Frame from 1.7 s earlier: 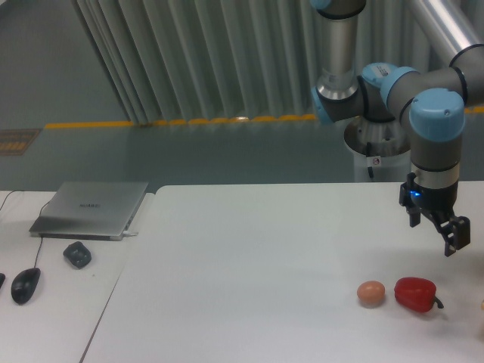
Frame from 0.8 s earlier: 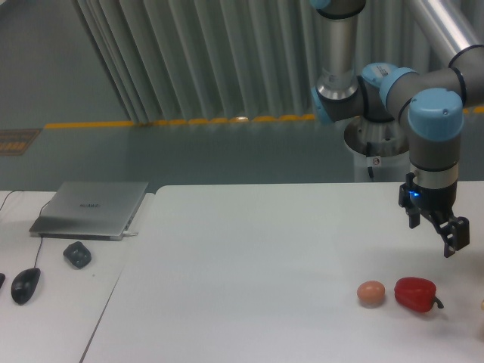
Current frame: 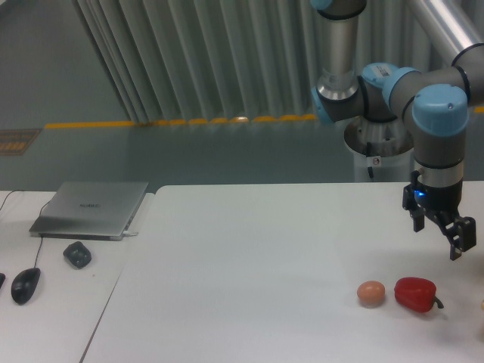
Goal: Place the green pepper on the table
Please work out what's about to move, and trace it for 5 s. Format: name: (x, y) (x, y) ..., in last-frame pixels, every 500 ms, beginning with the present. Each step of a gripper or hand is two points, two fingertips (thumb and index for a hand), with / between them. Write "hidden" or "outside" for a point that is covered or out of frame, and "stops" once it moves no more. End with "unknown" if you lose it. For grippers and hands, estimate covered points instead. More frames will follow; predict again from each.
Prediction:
human hand: outside outside outside (0, 278)/(4, 266) (0, 277)/(6, 265) (2, 277)/(11, 262) (4, 277)/(18, 260) (4, 278)/(19, 261) stops
gripper: (454, 254)/(420, 229) (457, 256)/(422, 231) outside/(469, 235) outside outside outside outside outside outside outside outside

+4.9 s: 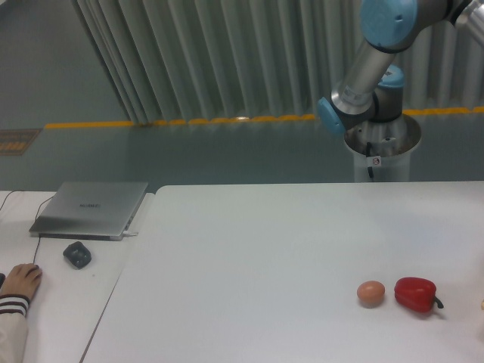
human hand: (5, 280)/(20, 265) (2, 277)/(17, 260) (0, 275)/(14, 256) outside outside outside outside outside outside outside outside

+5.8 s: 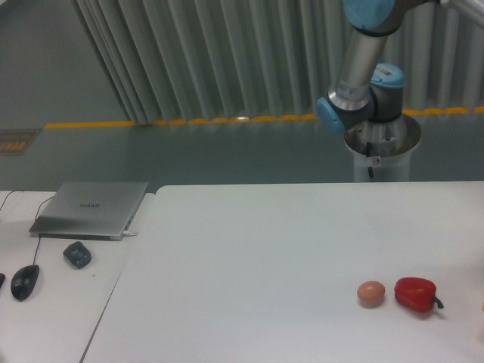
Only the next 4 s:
green pepper: hidden hidden (452, 246) (405, 252) (377, 250) (350, 247) (352, 255) (355, 259) (355, 259)
human hand: outside outside outside outside outside outside (5, 278)/(23, 257) (7, 280)/(23, 266) (6, 281)/(21, 267)
gripper: outside outside (473, 254)/(452, 229) (406, 260)/(385, 238) (367, 250)/(351, 226) (360, 252)/(347, 229) (366, 259)/(351, 233) (368, 260)/(351, 230) (369, 262)/(349, 234)

